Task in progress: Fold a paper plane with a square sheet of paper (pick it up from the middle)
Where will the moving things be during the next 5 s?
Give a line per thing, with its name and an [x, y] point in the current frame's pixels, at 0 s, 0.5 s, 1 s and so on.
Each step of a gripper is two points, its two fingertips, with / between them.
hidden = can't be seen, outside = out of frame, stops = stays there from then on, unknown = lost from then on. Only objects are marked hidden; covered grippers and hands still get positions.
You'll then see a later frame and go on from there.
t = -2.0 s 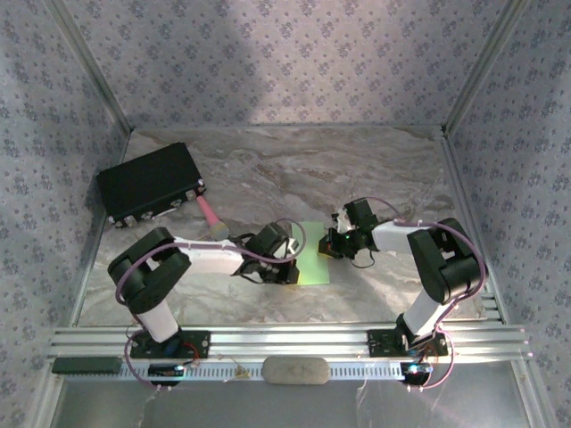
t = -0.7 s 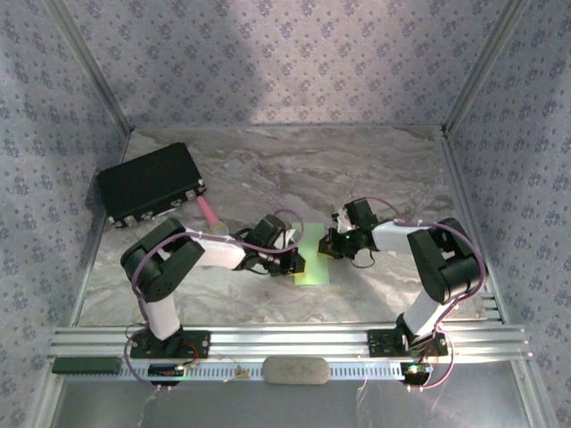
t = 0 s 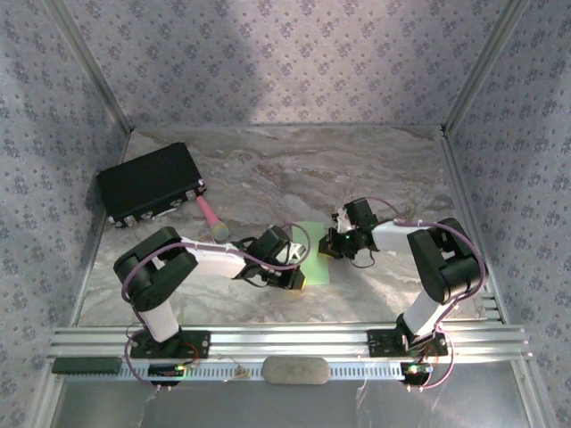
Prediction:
robot's left gripper: [302, 286]/[303, 286] [314, 265]/[315, 265] [305, 261]/[306, 261] [302, 249]/[303, 249] [301, 249]/[302, 249] [302, 251]/[303, 250] [301, 264]/[301, 264] [304, 243]/[305, 243] [302, 259]/[303, 258] [300, 263]/[301, 263] [299, 246]/[301, 246]

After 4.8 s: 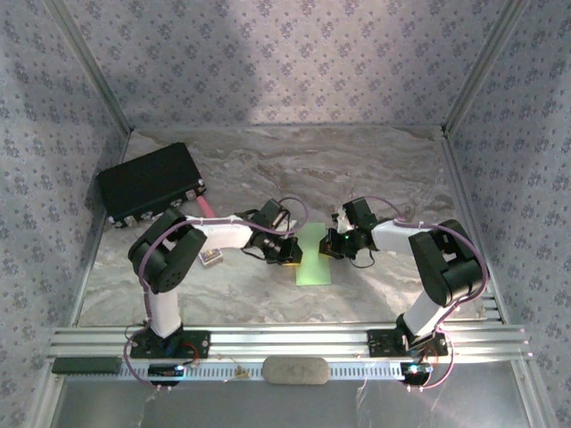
robot's left gripper: [299, 262]/[300, 262] [298, 234]/[300, 233] [301, 228]/[303, 227] stops
robot's right gripper: [320, 253]/[321, 253] [320, 253]/[321, 253] [320, 253]/[321, 253] [321, 252]/[324, 253] [325, 266]/[336, 272] [324, 277]/[333, 283] [322, 278]/[331, 285] [315, 264]/[324, 272] [323, 275]/[334, 283] [318, 272]/[327, 279] [317, 272]/[327, 280]

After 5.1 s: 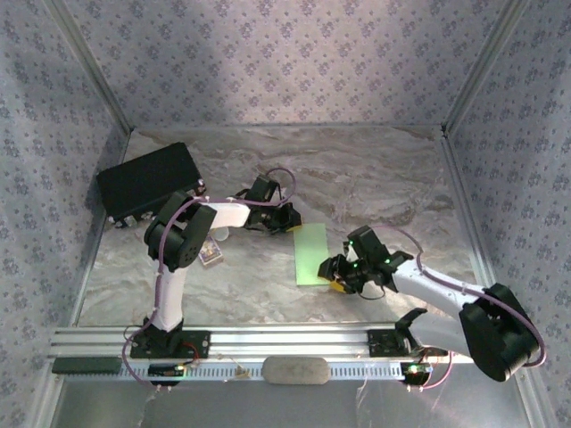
robot's left gripper: [300, 226]/[302, 226] [300, 227]/[302, 226] [300, 227]/[302, 226] [300, 227]/[302, 226] [301, 227]/[302, 226] [301, 227]/[302, 226] [300, 227]/[302, 226] [300, 227]/[302, 226] [301, 227]/[302, 226] [300, 229]/[310, 225] [278, 228]/[294, 224]
robot's right gripper: [319, 276]/[330, 284] [320, 278]/[330, 287] [315, 263]/[325, 272] [320, 271]/[332, 280] [316, 268]/[325, 275] [310, 271]/[321, 280] [307, 274]/[318, 284] [310, 262]/[321, 272] [313, 253]/[321, 259] [318, 259]/[319, 259] [318, 250]/[319, 250]

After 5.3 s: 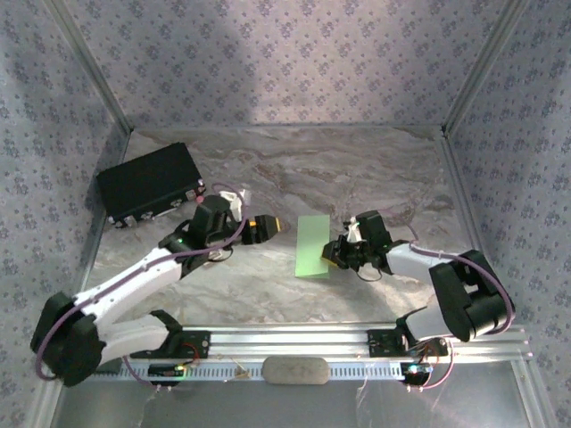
robot's left gripper: [259, 226]/[278, 224] [258, 234]/[276, 235] [265, 240]/[281, 243] [279, 241]/[295, 249] [300, 260]/[313, 280] [311, 259]/[323, 285] [312, 255]/[325, 278] [315, 259]/[323, 275] [315, 263]/[320, 272] [314, 263]/[316, 266] [314, 261]/[314, 262]
robot's right gripper: [321, 255]/[323, 257] [321, 256]/[325, 259] [320, 251]/[325, 255] [320, 245]/[323, 248] [323, 243]/[326, 246] [321, 241]/[324, 244] [321, 239]/[323, 242] [321, 238]/[323, 241] [321, 239]/[323, 242] [321, 240]/[323, 243] [324, 241]/[329, 247]

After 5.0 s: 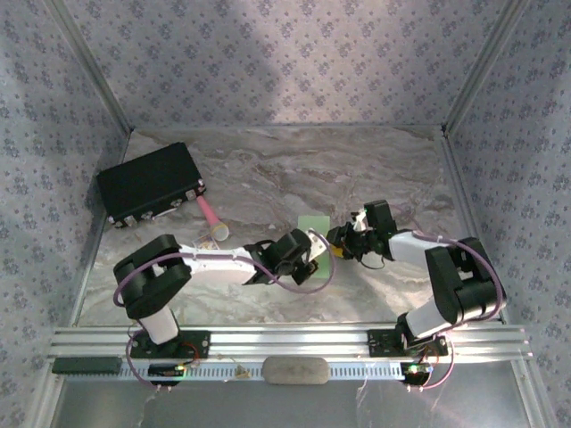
robot's left gripper: [314, 262]/[314, 262] [315, 264]/[315, 264] [313, 260]/[315, 263] [312, 259]/[315, 262] [311, 257]/[314, 259] [312, 255]/[316, 258] [314, 255]/[314, 256] [313, 257]/[313, 257] [317, 256]/[317, 256] [317, 254]/[317, 254] [318, 251]/[318, 251]
robot's right gripper: [324, 241]/[328, 247] [330, 254]/[333, 257] [320, 262]/[321, 264] [319, 258]/[320, 260] [319, 258]/[320, 260] [319, 259]/[320, 261] [319, 260]/[320, 262] [325, 269]/[325, 269] [330, 267]/[332, 268] [323, 265]/[324, 266] [328, 266]/[329, 266]

